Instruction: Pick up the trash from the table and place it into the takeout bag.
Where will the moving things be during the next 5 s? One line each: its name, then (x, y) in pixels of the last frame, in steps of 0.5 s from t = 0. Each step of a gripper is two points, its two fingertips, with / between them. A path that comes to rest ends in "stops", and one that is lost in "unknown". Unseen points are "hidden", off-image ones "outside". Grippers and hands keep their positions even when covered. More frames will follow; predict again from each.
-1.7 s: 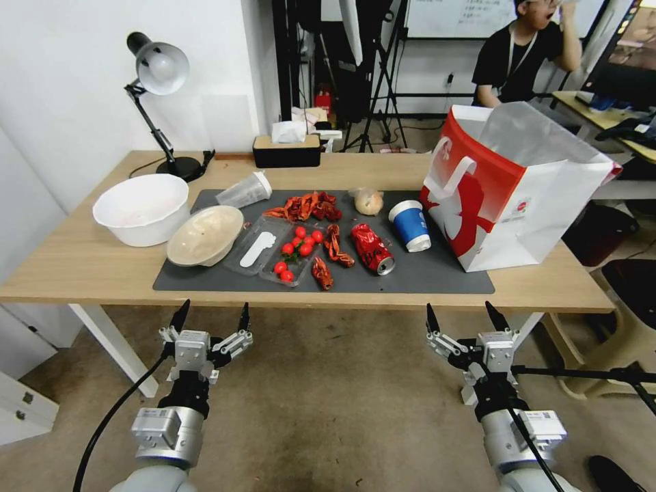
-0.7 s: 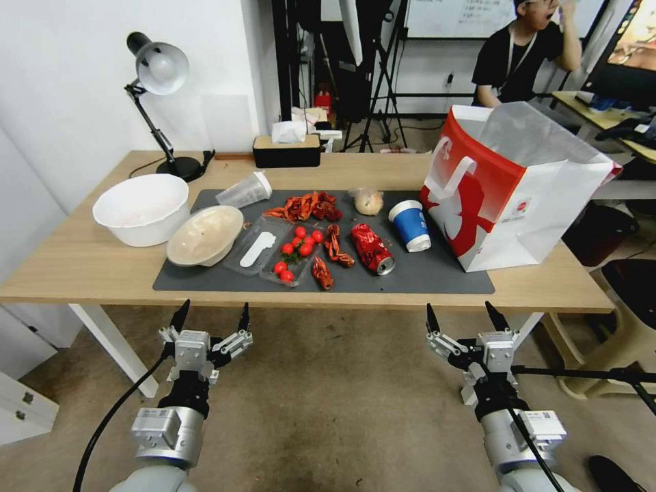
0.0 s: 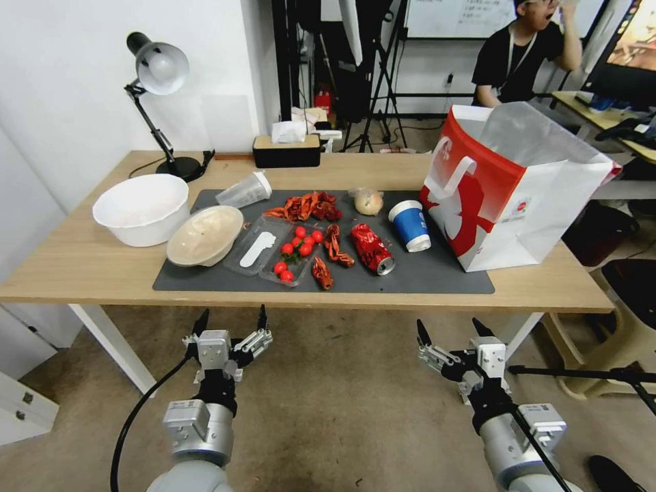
crushed red soda can: (372, 248) (372, 248) (372, 248) (372, 248) (372, 248) (375, 239) (384, 216) (393, 193) (539, 92) hidden hidden
robot's left gripper: (210, 310)/(263, 305) (206, 308)/(260, 303) (207, 312)/(261, 308) (217, 304)/(269, 302) (207, 306)/(260, 303) (201, 308)/(254, 305) (198, 307)/(251, 303) (198, 307)/(251, 303) (197, 303)/(251, 299) stops
robot's right gripper: (474, 317)/(420, 318) (478, 313)/(423, 314) (476, 293)/(422, 296) (459, 253)/(411, 263) (412, 238)/(373, 245) (400, 251)/(362, 257) (393, 250)/(368, 254) (389, 247)/(369, 251) (553, 109)/(526, 104) (570, 135)/(526, 126) (546, 131)/(497, 125)

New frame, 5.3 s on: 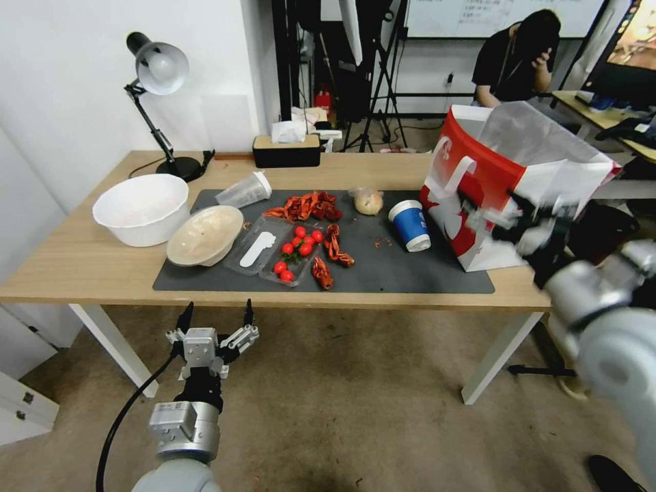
blue paper cup: (410, 225) (410, 225) (410, 225) (410, 225) (410, 225) (410, 225) (410, 225) (410, 224) (413, 210) (449, 147) (544, 80)
robot's right gripper: (527, 154)/(478, 151) (501, 249)/(453, 251) (485, 309)/(437, 309) (456, 265)/(411, 268) (440, 225)/(397, 228) (440, 223)/(400, 224) (438, 228)/(398, 229) (423, 232)/(401, 233) (415, 228)/(411, 228) (434, 164)/(431, 165) (558, 104)/(553, 103)

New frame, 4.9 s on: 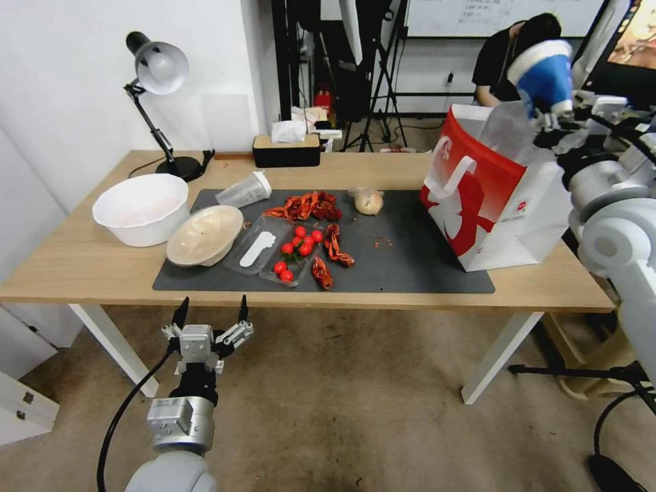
robot's right gripper: (549, 96)/(544, 96) (564, 118)/(536, 116) (569, 127)/(514, 124) (564, 108)/(506, 109) (509, 173)/(456, 177) (486, 294)/(434, 294) (479, 329)/(429, 326) (475, 335)/(425, 331) (475, 333)/(424, 330) (454, 291)/(407, 293) (426, 245)/(383, 251)

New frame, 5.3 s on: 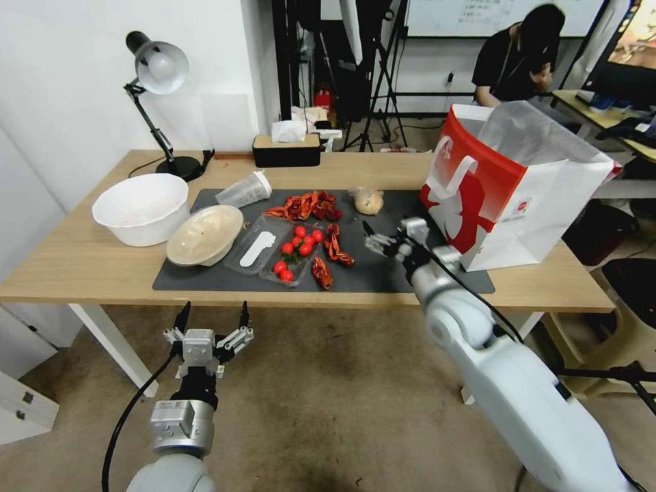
plastic-wrapped bun: (368, 201) (368, 201) (367, 200) (366, 200) (366, 191) (408, 145) (505, 100) (526, 114) hidden hidden hidden
robot's right gripper: (410, 220)/(370, 226) (392, 191)/(355, 197) (387, 190)/(353, 196) (378, 200)/(355, 204) (372, 198)/(366, 199) (380, 146)/(377, 147) (515, 101)/(511, 101) (544, 119)/(523, 119) (561, 122)/(508, 124) (555, 118)/(497, 120) (510, 158)/(453, 164)

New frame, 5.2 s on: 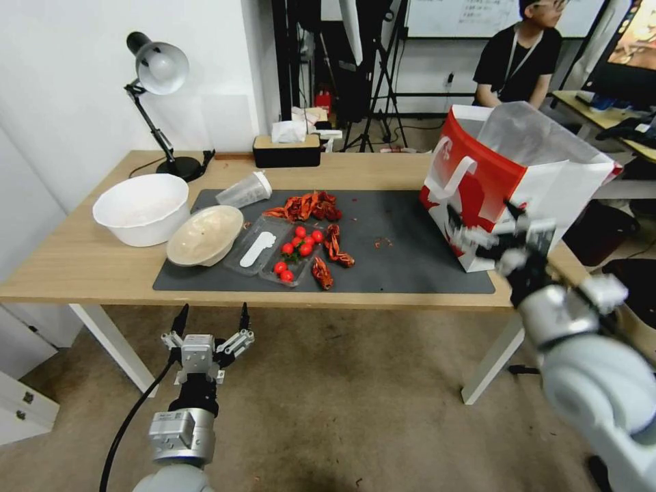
beige paper bowl: (205, 236) (205, 236) (205, 236) (205, 236) (205, 236) (205, 236) (210, 235) (213, 210) (245, 165) (301, 126) (361, 110)
robot's left gripper: (190, 306)/(245, 304) (191, 301)/(246, 301) (188, 299)/(241, 296) (179, 286)/(218, 264) (188, 279)/(217, 249) (192, 271)/(214, 244) (199, 260)/(206, 250) (196, 238)/(197, 238) (216, 177)/(217, 177) (235, 163)/(236, 163) (309, 129)/(309, 130)
robot's right gripper: (506, 200)/(451, 205) (485, 283)/(436, 284) (478, 311)/(430, 311) (475, 313)/(426, 313) (475, 314)/(426, 314) (474, 315)/(425, 316) (474, 319)/(424, 319) stops

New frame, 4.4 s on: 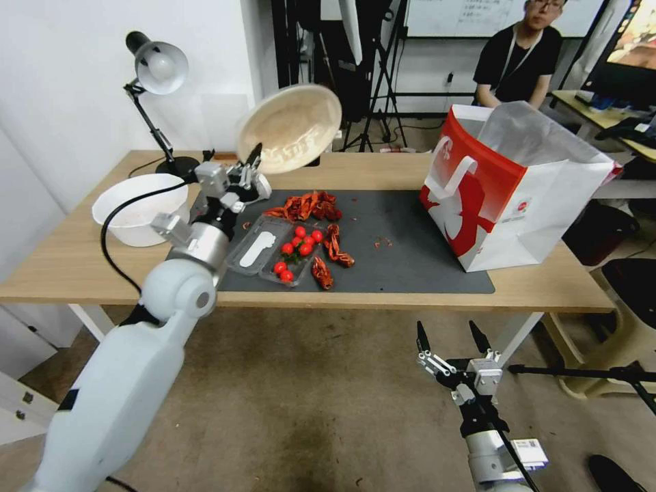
beige paper bowl: (289, 129) (349, 113) (397, 100) (445, 89) (512, 82) (519, 110) hidden hidden hidden hidden hidden
robot's left gripper: (231, 167)/(232, 167) (281, 138)/(281, 138) (342, 115)/(343, 115) (387, 102)/(388, 102) (477, 80)/(478, 81) (492, 85)/(493, 85) (481, 76)/(509, 100) (427, 79)/(474, 110) (332, 140)/(374, 161) (267, 173)/(311, 186) (217, 218)/(262, 223)

